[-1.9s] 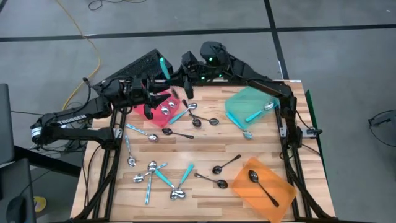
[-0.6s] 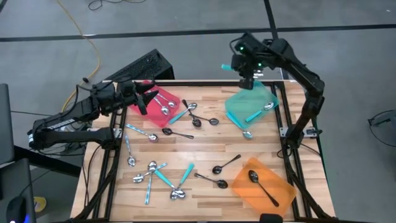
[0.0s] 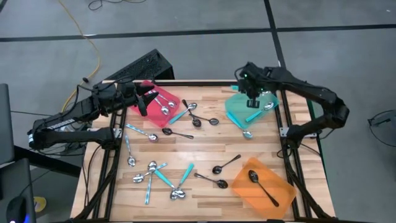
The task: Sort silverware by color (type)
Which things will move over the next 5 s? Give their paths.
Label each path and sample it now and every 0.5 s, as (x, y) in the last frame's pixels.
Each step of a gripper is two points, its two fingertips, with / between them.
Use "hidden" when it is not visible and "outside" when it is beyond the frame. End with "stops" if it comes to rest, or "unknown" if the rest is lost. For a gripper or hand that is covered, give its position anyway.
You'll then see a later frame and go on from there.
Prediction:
teal-handled spoon: (251, 90) (251, 98) (250, 104) (248, 106) stops
robot's left gripper: (154, 87)/(158, 92) (153, 85)/(157, 90) (152, 86)/(157, 91) (151, 85)/(156, 90) (151, 85)/(156, 90) (151, 85)/(156, 90) (153, 87)/(158, 93) (168, 101)/(170, 108) (178, 118)/(178, 125) (180, 128)/(179, 135) (178, 131)/(177, 137)
robot's right gripper: (247, 92)/(248, 89) (250, 105)/(250, 103) (248, 107)/(248, 105) (246, 110)/(246, 108) (243, 110)/(244, 108) (244, 111)/(245, 106) (243, 106)/(245, 100) (228, 99)/(229, 92) (219, 98)/(219, 90) (220, 100)/(220, 92) (222, 101)/(222, 94)

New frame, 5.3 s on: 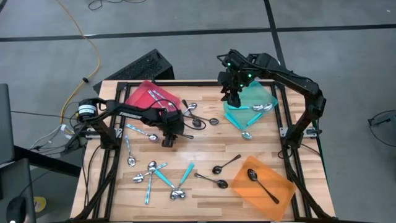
small black spoon: (177, 134) (178, 134) (184, 126) (187, 108) (187, 92) (187, 92) (187, 92) (189, 94) stops
robot's left gripper: (177, 131)/(177, 136) (178, 135)/(178, 135) (187, 132)/(187, 132) (193, 102)/(193, 102) (187, 90)/(187, 90) (187, 90)/(187, 90) (188, 91)/(188, 91) (188, 91)/(188, 91) (192, 93)/(192, 93) stops
robot's right gripper: (222, 101)/(222, 94) (221, 102)/(222, 94) (226, 101)/(226, 93) (234, 88)/(234, 79) (213, 86)/(213, 76) (194, 90)/(194, 82) (191, 93)/(192, 83) (192, 92)/(192, 82) (191, 92)/(192, 82) (192, 90)/(192, 84) (191, 90)/(191, 90)

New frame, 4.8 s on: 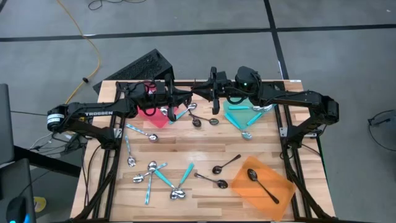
small black spoon: (192, 94) (192, 94) (195, 94) (217, 108) (235, 143) (259, 173) (266, 180) (260, 189) (257, 193) stops
robot's left gripper: (192, 93)/(192, 93) (192, 94)/(192, 94) (192, 98)/(193, 104) (186, 101)/(188, 107) (185, 99)/(187, 105) (185, 99)/(187, 104) (184, 96)/(186, 101) stops
robot's right gripper: (191, 90)/(191, 88) (191, 91)/(191, 90) (194, 90)/(194, 89) (214, 106)/(214, 105) (231, 140)/(231, 140) (254, 168)/(255, 168) (261, 175)/(261, 175) (255, 187)/(255, 186) (253, 192)/(253, 191) stops

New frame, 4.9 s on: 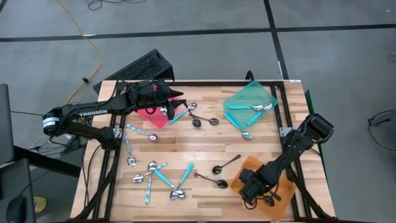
robot's left gripper: (183, 94)/(186, 100) (184, 96)/(186, 101) (180, 112)/(181, 118) (165, 132)/(164, 138) (156, 136)/(155, 142) (158, 133)/(160, 138) (152, 135)/(154, 141) (154, 138)/(154, 139) (159, 141)/(159, 141) (166, 139)/(166, 139) (170, 142)/(170, 142)
robot's right gripper: (253, 190)/(254, 189) (249, 191)/(253, 185) (256, 187)/(259, 181) (257, 176)/(261, 170) (255, 174)/(259, 168) (255, 174)/(259, 168) (255, 173)/(258, 167) (255, 173)/(258, 167) (256, 175)/(259, 169) (256, 176)/(259, 170) (248, 184)/(249, 177)

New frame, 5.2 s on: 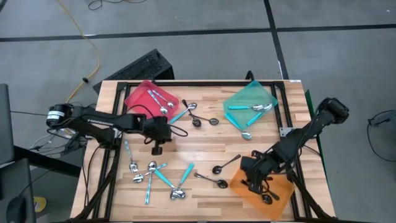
robot's left gripper: (171, 141)/(171, 141) (172, 138)/(172, 138) (177, 132)/(177, 132) (181, 116)/(181, 116) (176, 87)/(176, 87) (175, 86)/(175, 86) (174, 85)/(174, 85) (174, 86)/(174, 86) (175, 87)/(175, 87) (175, 88)/(175, 88) (171, 85)/(171, 85)
robot's right gripper: (246, 182)/(247, 175) (240, 165)/(240, 158) (218, 134)/(219, 127) (204, 118)/(206, 112) (191, 106)/(195, 98) (178, 101)/(181, 92) (177, 95)/(181, 85) (176, 98)/(179, 90) (177, 96)/(177, 94) (177, 97)/(178, 96) (176, 103)/(178, 96)

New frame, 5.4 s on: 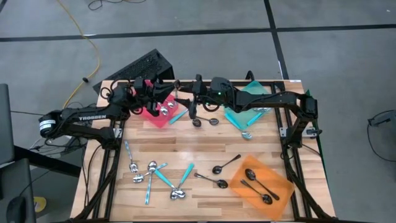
spoon with blue patterned handle: (177, 92) (176, 91) (176, 92) (181, 88) (184, 92) (181, 102) (174, 99) (166, 86) (158, 86) (156, 91) (157, 94)
robot's left gripper: (174, 86)/(174, 86) (172, 85)/(172, 85) (174, 86)/(174, 86) (178, 93)/(178, 97) (157, 95)/(159, 98) (152, 99)/(154, 102) (148, 100)/(151, 102) (134, 96)/(136, 100) (129, 96)/(131, 99) stops
robot's right gripper: (174, 99)/(177, 89) (172, 102)/(173, 95) (172, 100)/(173, 99) (178, 91)/(179, 90) (180, 99)/(180, 98) (178, 108)/(179, 107) (173, 106)/(174, 104) (166, 92)/(167, 91) (157, 96)/(158, 94) (156, 101)/(157, 100) (158, 106)/(159, 105)

